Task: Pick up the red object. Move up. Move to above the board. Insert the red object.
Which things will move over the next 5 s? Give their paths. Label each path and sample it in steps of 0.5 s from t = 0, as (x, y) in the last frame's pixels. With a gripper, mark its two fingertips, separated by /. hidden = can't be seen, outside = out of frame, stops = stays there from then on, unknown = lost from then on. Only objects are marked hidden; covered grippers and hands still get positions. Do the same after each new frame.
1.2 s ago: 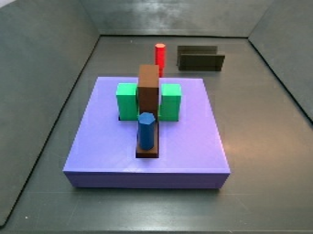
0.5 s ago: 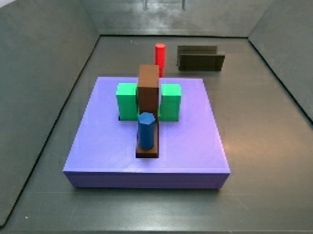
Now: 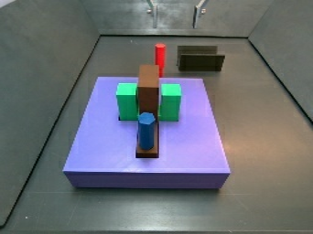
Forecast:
gripper: (193, 26)/(156, 26) (185, 41)/(149, 41) (178, 59)/(144, 57) (178, 59)/(144, 58) (178, 60)/(144, 58) (168, 59)/(153, 58) (168, 59)/(153, 58) (168, 60)/(152, 59) (168, 47)/(152, 46) outside outside

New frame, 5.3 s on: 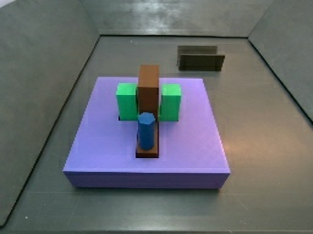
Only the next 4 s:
red peg: hidden hidden (152, 5) (156, 32) (154, 52) (151, 62) (152, 70) (152, 76) (152, 81)
gripper: outside outside outside (168, 25)/(146, 24) (164, 50)/(144, 49) (160, 54)/(140, 53) (161, 67)/(142, 66) (160, 73)/(141, 71) (161, 78)/(142, 77)

